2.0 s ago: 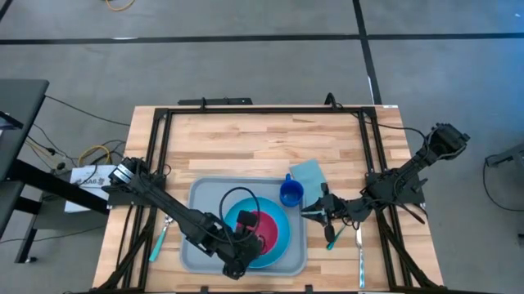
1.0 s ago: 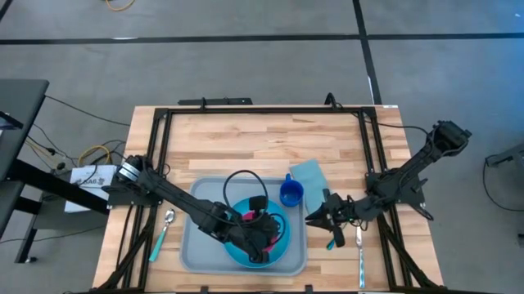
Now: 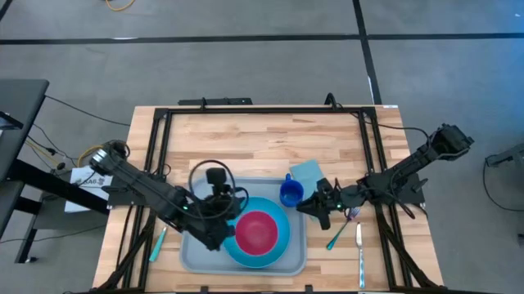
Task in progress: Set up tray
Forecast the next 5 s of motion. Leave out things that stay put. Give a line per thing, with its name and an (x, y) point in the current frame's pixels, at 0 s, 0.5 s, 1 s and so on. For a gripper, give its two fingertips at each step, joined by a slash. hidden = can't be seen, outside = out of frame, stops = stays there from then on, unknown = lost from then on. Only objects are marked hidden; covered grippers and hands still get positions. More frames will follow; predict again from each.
robot's left gripper: (244, 190)/(245, 197) (239, 187)/(240, 194) (238, 188)/(239, 195) (238, 191)/(239, 198) (238, 194)/(239, 201) (238, 194)/(239, 201) (238, 194)/(239, 201) (238, 194)/(239, 201) (238, 194)/(239, 201) (237, 200)/(238, 208) (236, 205)/(237, 212)
robot's right gripper: (296, 209)/(296, 207) (298, 215)/(298, 211) (302, 231)/(301, 227) (305, 237)/(303, 233) (300, 228)/(298, 224) (293, 210)/(292, 206) (292, 204)/(292, 198) (304, 219)/(305, 204) (324, 224)/(325, 212) (323, 222)/(324, 209) (319, 217)/(320, 207)

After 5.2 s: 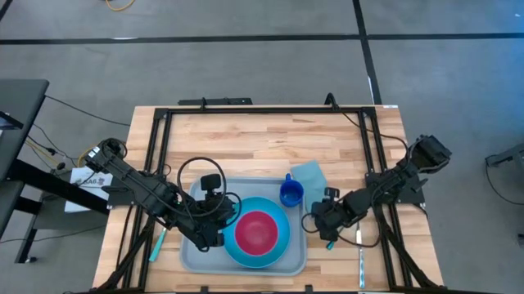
light teal napkin: (314, 189) (316, 198) (323, 226) (300, 230) (275, 222) (248, 196) (220, 170) (208, 175) (204, 213) (202, 231) (204, 230)
robot's left gripper: (236, 205)/(237, 212) (236, 205)/(237, 212) (237, 204)/(237, 211) (242, 205)/(242, 213) (217, 173)/(218, 181) (174, 130)/(175, 137) (174, 131)/(175, 138) (184, 143)/(185, 150) (190, 152)/(192, 159) (196, 172)/(197, 179) (192, 207)/(194, 214)
robot's right gripper: (320, 216)/(320, 209) (318, 224)/(318, 223) (316, 251)/(316, 251) (311, 265)/(311, 264) (274, 189)/(274, 189) (222, 191)/(222, 191) (222, 165)/(222, 165) (219, 189)/(219, 189) (213, 220)/(213, 217) (212, 230)/(211, 220) (232, 230)/(232, 221)

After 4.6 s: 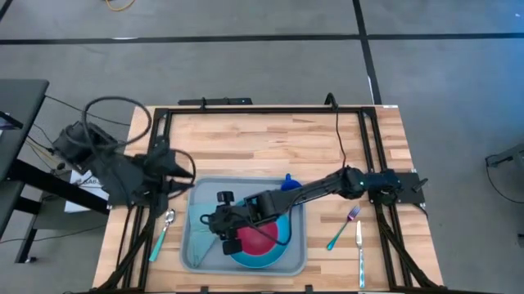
robot's left gripper: (196, 178)/(196, 186) (190, 210)/(192, 217) (182, 236)/(185, 240) (184, 244)/(187, 248) (183, 246)/(186, 250) (188, 248)/(191, 252) (192, 243)/(194, 247) (195, 242)/(198, 247) (193, 245)/(195, 249) (195, 244)/(198, 248) (198, 250)/(200, 255)
robot's right gripper: (214, 232)/(213, 221) (236, 230)/(236, 221) (246, 223)/(246, 215) (248, 228)/(248, 220) (249, 228)/(248, 220) (249, 228)/(248, 220) (249, 228)/(248, 220) (252, 226)/(252, 219) stops

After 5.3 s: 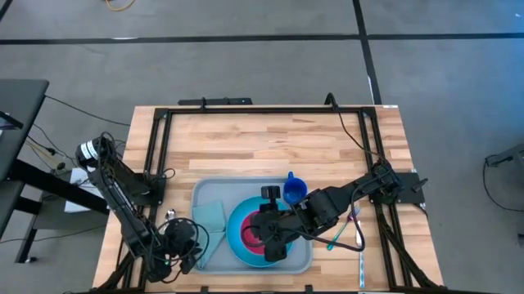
light teal napkin: (208, 231) (208, 231) (208, 231) (208, 231) (208, 231) (208, 231) (209, 233) (212, 244) (216, 256) (216, 253) (215, 248)
robot's left gripper: (200, 247)/(202, 251) (202, 244)/(204, 249) (196, 248)/(200, 256) (195, 245)/(201, 250) (198, 245)/(203, 249) (201, 245)/(206, 250) (211, 259)/(211, 260) (213, 264)/(213, 266) (219, 266)/(219, 272) (210, 268)/(212, 272) (198, 273)/(200, 276)
robot's right gripper: (253, 226)/(253, 219) (253, 226)/(253, 219) (253, 226)/(253, 219) (252, 222)/(252, 215) (251, 219)/(251, 212) (249, 213)/(250, 206) stops

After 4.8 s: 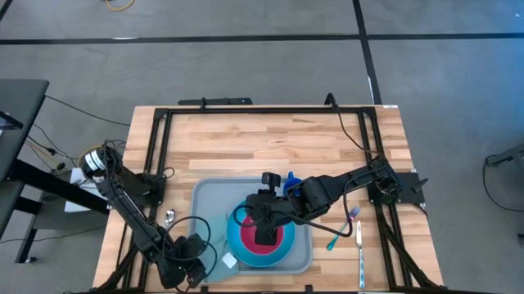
robot's left gripper: (204, 268)/(205, 271) (196, 262)/(197, 265) (199, 260)/(198, 264) (200, 260)/(199, 265) (201, 262)/(199, 269) (206, 259)/(202, 270) (208, 263)/(204, 273) (205, 260)/(201, 270) stops
robot's right gripper: (250, 211)/(251, 204) (250, 211)/(251, 204) (249, 209)/(250, 202) (248, 204)/(249, 197) (253, 222)/(253, 215) stops

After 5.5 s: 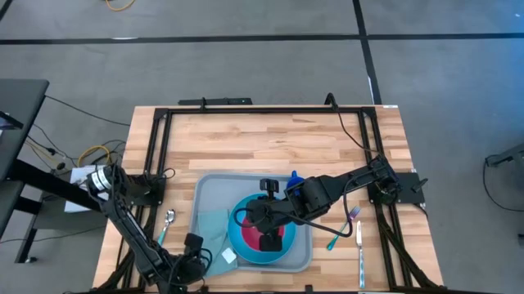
light teal napkin: (215, 243) (217, 239) (219, 235) stops
robot's left gripper: (206, 259)/(202, 269) (205, 258)/(202, 269) (206, 255)/(205, 257) (208, 252)/(208, 252) (210, 254)/(209, 256) (211, 251)/(207, 260) (208, 245)/(204, 252) (210, 245)/(207, 251) (209, 249)/(207, 254) (212, 248)/(210, 253) (213, 251)/(213, 251)

